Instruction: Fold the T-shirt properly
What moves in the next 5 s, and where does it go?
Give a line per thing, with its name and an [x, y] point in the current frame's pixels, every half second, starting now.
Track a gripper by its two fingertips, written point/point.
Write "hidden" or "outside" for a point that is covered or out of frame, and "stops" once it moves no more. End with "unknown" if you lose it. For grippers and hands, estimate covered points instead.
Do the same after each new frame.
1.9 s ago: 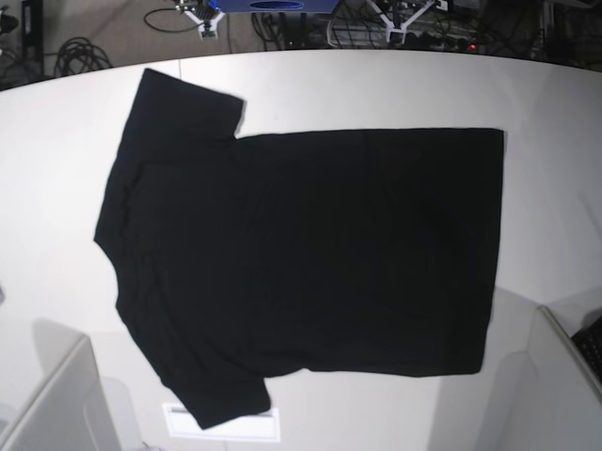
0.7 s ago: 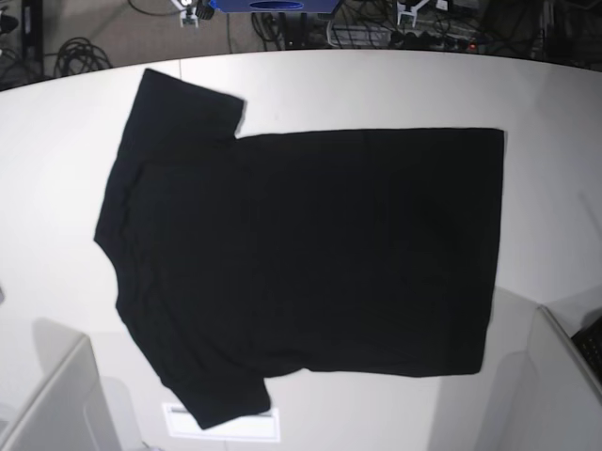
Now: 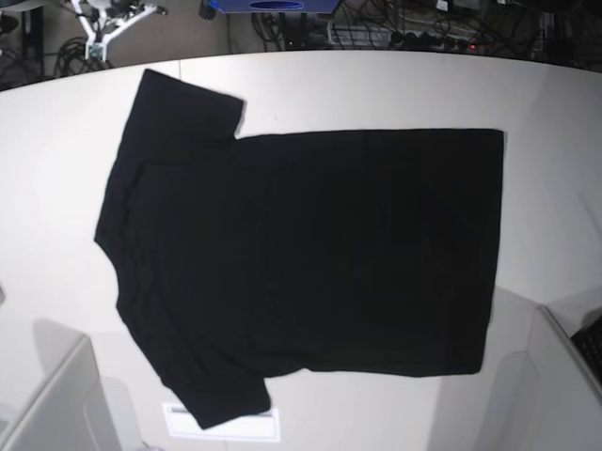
black T-shirt: [290, 249] [290, 249] [290, 249] [290, 249] [290, 249] [290, 249] [290, 249] [290, 250] [289, 230] [291, 223] [295, 234]
robot's left gripper: outside [501, 50]/[501, 50] [512, 73]/[510, 73] [514, 88]/[486, 91] [552, 107]/[528, 112] [543, 118]/[522, 126] [510, 136]/[492, 146] [491, 147]/[483, 152] [479, 126]/[479, 126] [490, 108]/[489, 109] [509, 150]/[508, 150]
robot's right gripper: [120, 28]/[120, 28] [85, 120]/[85, 120] [120, 117]/[101, 109] [129, 135]/[113, 126] [146, 141]/[131, 133] [143, 132]/[142, 131] [143, 132]/[142, 131] [142, 131]/[142, 130] [132, 113]/[132, 113] [121, 99]/[121, 99] [113, 170]/[113, 170]

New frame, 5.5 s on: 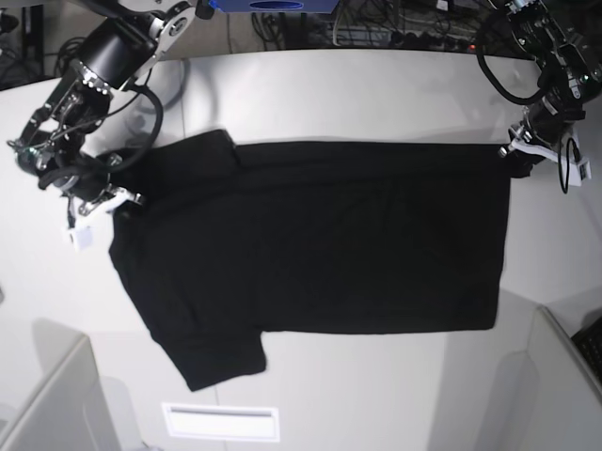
black T-shirt: [299, 244] [300, 248] [300, 248] [300, 248] [300, 248] [300, 248] [306, 245] [314, 225] [322, 187] [324, 174] [326, 168]
robot's left gripper: [513, 174]/[512, 174] [508, 208]/[508, 209] [504, 206]/[504, 206] [558, 177]/[536, 192] [526, 156]/[508, 171] [503, 176]/[488, 186] [495, 178]/[493, 179] [505, 154]/[503, 155] [515, 108]/[513, 108] [515, 98]/[513, 99] [536, 86]/[524, 91]
robot's right gripper: [138, 216]/[137, 216] [134, 228]/[133, 228] [135, 230]/[128, 226] [106, 216]/[92, 205] [127, 162]/[113, 146] [117, 171]/[110, 153] [99, 174]/[97, 163] [103, 161]/[103, 159] [116, 106]/[115, 105] [120, 88]/[119, 87] [120, 88]/[119, 87]

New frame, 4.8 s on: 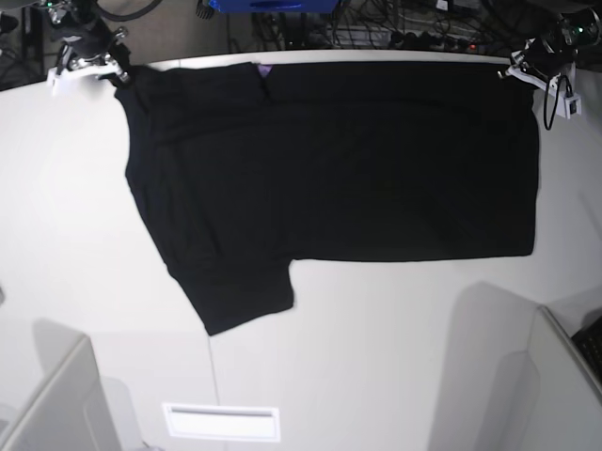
robot's left gripper: [517, 93]/[514, 94] [549, 84]/[528, 93] outside/[589, 100] [571, 152]/[571, 152] [574, 147]/[574, 147] [574, 147]/[574, 147] [571, 149]/[571, 149] [588, 212]/[566, 220] [541, 250]/[518, 257] [530, 250]/[529, 250] [538, 254]/[537, 254]
robot's right gripper: [119, 88]/[118, 87] [121, 90]/[117, 85] [89, 132]/[78, 119] [163, 277]/[145, 267] [175, 296]/[152, 284] [194, 290]/[178, 285] [189, 284]/[189, 284] [185, 285]/[184, 285] [185, 285]/[184, 285] [185, 285]/[184, 285] [174, 303]/[173, 303]

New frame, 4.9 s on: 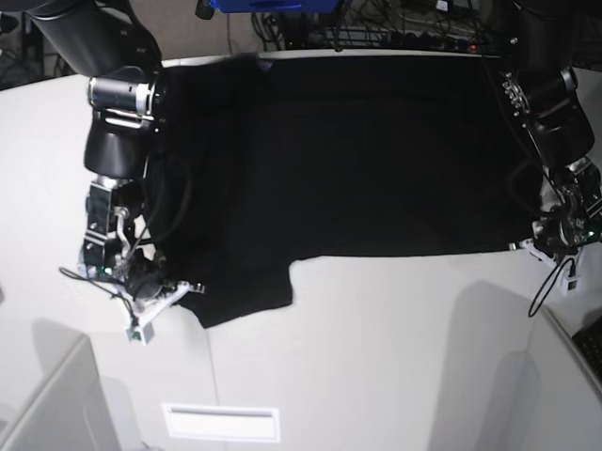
black T-shirt: [326, 167] [325, 165] [326, 152] [327, 133] [327, 126] [325, 122] [323, 117] [324, 114] [330, 112] stops
robot's left gripper: [532, 252]/[530, 253] [534, 228]/[533, 229] [547, 204]/[546, 204] [561, 194]/[560, 194] [554, 153]/[552, 153] [550, 143]/[548, 143] [551, 138]/[550, 138] [546, 132]/[545, 132] [549, 123]/[548, 123] [550, 122]/[549, 122] [572, 146]/[538, 142]
robot's right gripper: [175, 305]/[175, 304] [168, 284]/[167, 284] [157, 260]/[157, 260] [150, 233]/[149, 233] [137, 200]/[136, 200] [132, 163]/[132, 163] [115, 154]/[114, 154] [118, 143]/[118, 143] [141, 124]/[141, 124] [141, 123]/[141, 123] [142, 137]/[131, 132]

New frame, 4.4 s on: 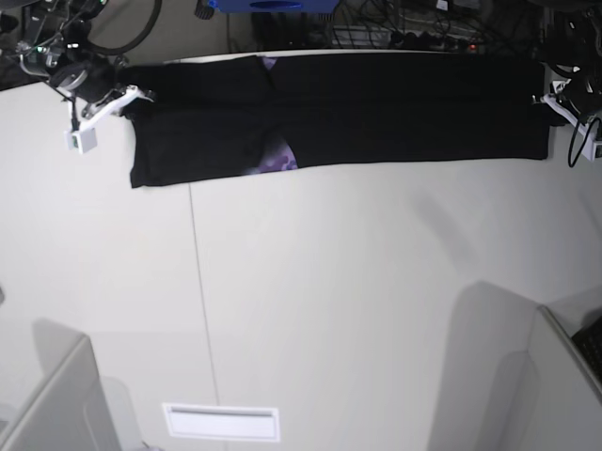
black T-shirt: [330, 111] [331, 110] [332, 110] [331, 110] [326, 109] [325, 126] [323, 161] stops
robot's left gripper: [548, 123]/[547, 123] [570, 136]/[541, 134] [527, 142]/[527, 142] [520, 146]/[520, 146] [530, 129]/[530, 129] [522, 119]/[522, 119] [514, 164]/[514, 164] [556, 170]/[555, 170] [555, 155]/[526, 166] [516, 168]/[514, 169] [525, 189]/[522, 189]
robot's right gripper: [141, 123]/[141, 123] [143, 126]/[132, 121] [173, 180]/[173, 179] [161, 183]/[161, 183] [137, 169]/[137, 169] [179, 144]/[179, 144] [174, 196]/[174, 196] [166, 215]/[166, 215] [210, 203]/[210, 203] stops

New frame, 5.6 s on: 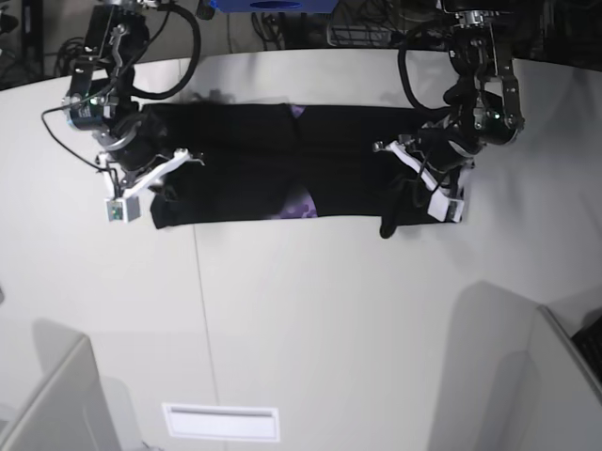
robot's left gripper: [389, 187]/[385, 186] [356, 178]/[352, 178] [356, 179]/[353, 178] [359, 179]/[351, 177] [344, 179]/[311, 168] [533, 166]/[533, 166] [542, 145]/[542, 145] [494, 145]/[494, 145] [468, 164]/[468, 164] [410, 166]/[410, 166] [386, 172]/[386, 172]
robot's right gripper: [174, 204]/[174, 204] [171, 209]/[171, 209] [171, 209]/[171, 209] [171, 209]/[171, 209] [160, 210]/[160, 210] [155, 200]/[134, 186] [159, 188]/[140, 173] [172, 176]/[154, 164] [174, 173]/[172, 171] [186, 201]/[184, 200] [282, 192]/[279, 192]

